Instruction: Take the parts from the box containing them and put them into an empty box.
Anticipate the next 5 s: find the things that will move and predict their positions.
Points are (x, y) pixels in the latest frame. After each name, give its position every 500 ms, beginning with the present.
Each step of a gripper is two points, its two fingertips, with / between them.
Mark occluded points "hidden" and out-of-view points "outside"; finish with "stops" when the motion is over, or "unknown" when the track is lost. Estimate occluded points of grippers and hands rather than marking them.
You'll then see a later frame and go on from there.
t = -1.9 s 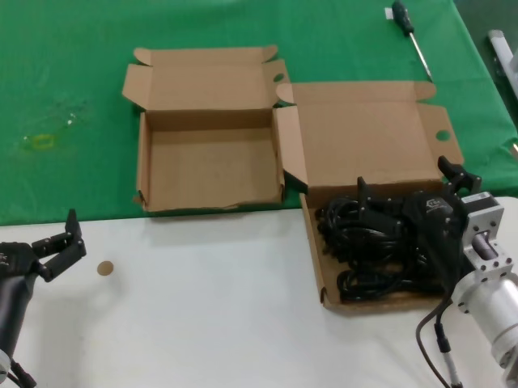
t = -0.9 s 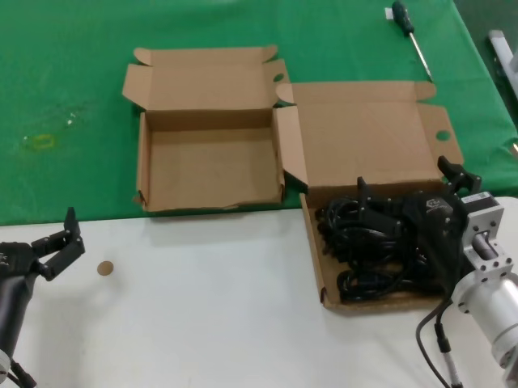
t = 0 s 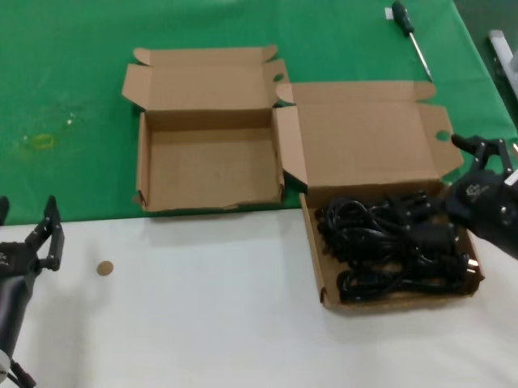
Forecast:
bundled black power cord: (397, 237) (397, 237) (397, 237) (397, 237) (397, 237) (397, 230) (387, 205) (337, 162) (260, 142) (222, 143) (212, 144)
robot's left gripper: (4, 206)/(55, 203) (23, 202)/(39, 200) (27, 201)/(35, 200) stops
robot's right gripper: (393, 199)/(455, 142) (428, 270)/(455, 191) (422, 282)/(435, 202) (409, 269)/(418, 203) (397, 258)/(402, 221) (394, 240)/(396, 226) (389, 211)/(390, 202) (334, 169)/(335, 160) (255, 145)/(256, 136) (216, 150)/(217, 141) (206, 149)/(206, 141)

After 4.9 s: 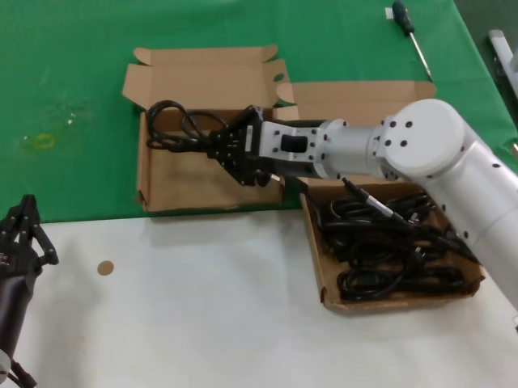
bundled black power cord: (211, 144) (215, 142) (214, 157) (214, 163) stops
robot's left gripper: (28, 201)/(35, 200) (28, 201)/(35, 200) (28, 201)/(35, 200) (27, 201)/(35, 200) (23, 201)/(39, 200) (9, 205)/(52, 202) outside/(65, 206) outside/(72, 210) stops
robot's right gripper: (206, 149)/(207, 141) (211, 145)/(212, 137) (214, 143)/(216, 126) (219, 138)/(227, 93) (220, 153)/(243, 88) (233, 160)/(277, 95) (262, 164)/(320, 111) (304, 170)/(373, 132) (355, 181)/(431, 159) (364, 183)/(441, 164) (364, 183)/(441, 164)

